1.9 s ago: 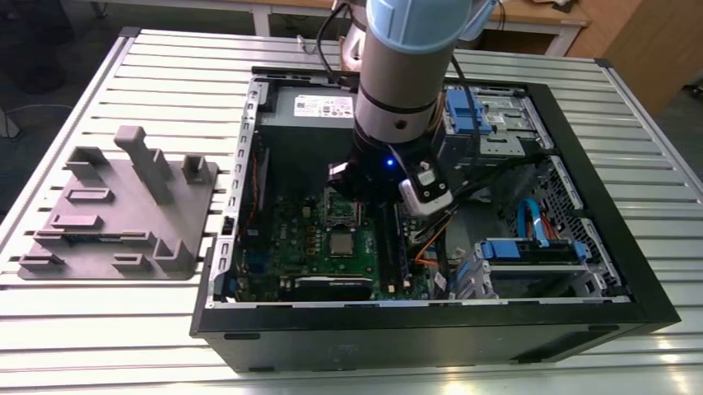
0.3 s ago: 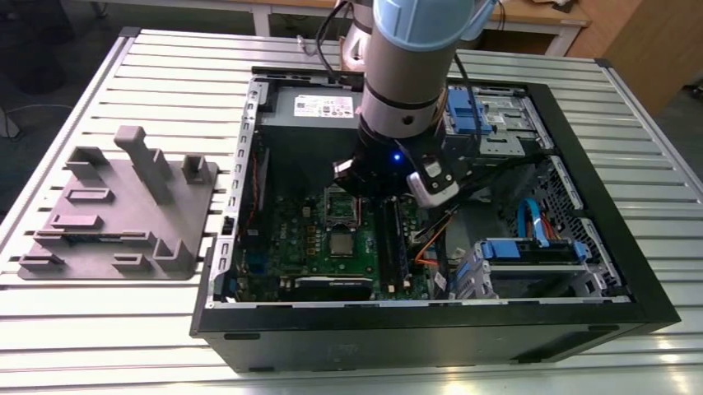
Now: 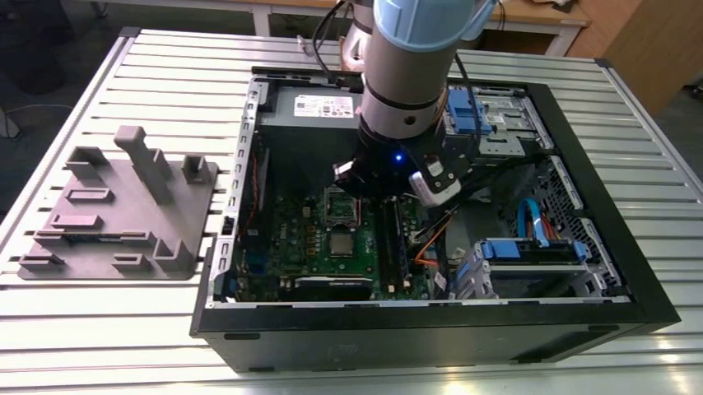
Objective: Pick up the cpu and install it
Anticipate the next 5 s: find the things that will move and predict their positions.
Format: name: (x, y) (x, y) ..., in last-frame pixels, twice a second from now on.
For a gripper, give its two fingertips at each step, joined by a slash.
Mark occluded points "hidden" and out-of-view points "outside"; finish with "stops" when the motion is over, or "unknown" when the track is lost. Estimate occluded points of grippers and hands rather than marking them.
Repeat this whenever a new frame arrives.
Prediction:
gripper: (376, 215)/(376, 215) (377, 210)/(377, 210) (376, 207)/(376, 207) (376, 207)/(375, 207) (375, 201)/(375, 201) stops

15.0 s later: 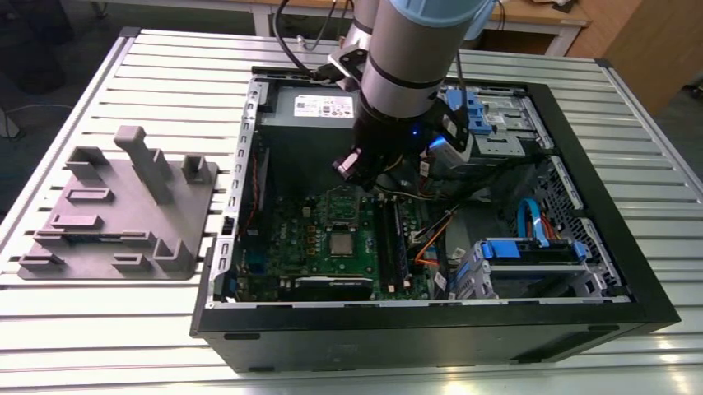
metal CPU socket cover plate: (342, 210) (342, 210) (342, 210) (342, 210) (342, 210) (342, 210) (342, 212) (342, 215) (342, 218) (342, 221) (342, 225)
gripper: (368, 193)/(368, 193) (368, 193)/(367, 193) (367, 192)/(367, 192) (367, 192)/(367, 192) (367, 192)/(367, 192) (367, 194)/(367, 194) (367, 196)/(367, 196) (367, 199)/(367, 199) (367, 203)/(367, 203) (368, 207)/(367, 207) (368, 213)/(368, 213)

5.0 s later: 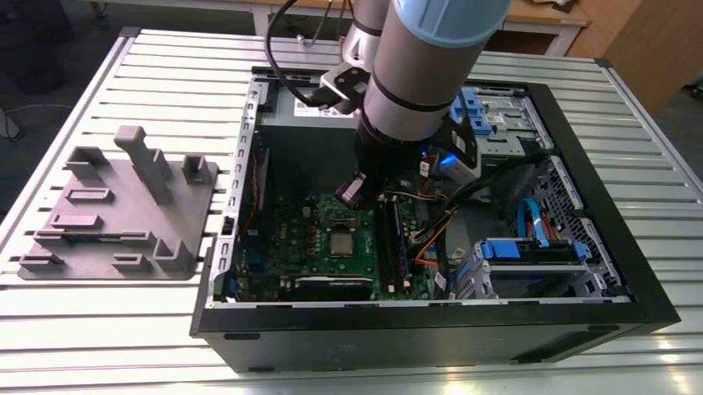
metal CPU socket cover plate: (342, 225) (342, 240) (342, 246) stops
gripper: (368, 213)/(368, 213) (369, 219)/(369, 219) (369, 221)/(369, 221) (368, 219)/(368, 219) (368, 218)/(368, 218) (368, 220)/(368, 220) (367, 224)/(367, 224) (359, 228)/(359, 228) (355, 232)/(355, 232) stops

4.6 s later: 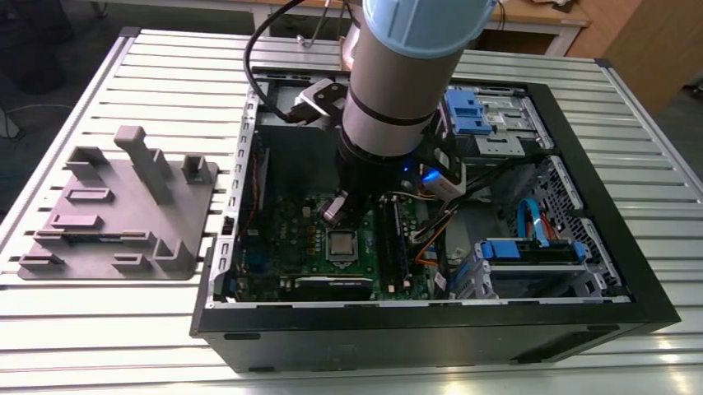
gripper: (355, 233)/(355, 233) (355, 233)/(354, 233) (355, 233)/(354, 233) (355, 228)/(355, 228) (356, 222)/(356, 222) (356, 219)/(356, 219) (356, 214)/(356, 214) (356, 209)/(356, 209) (359, 206)/(359, 206) (361, 201)/(361, 201) (368, 201)/(368, 201)

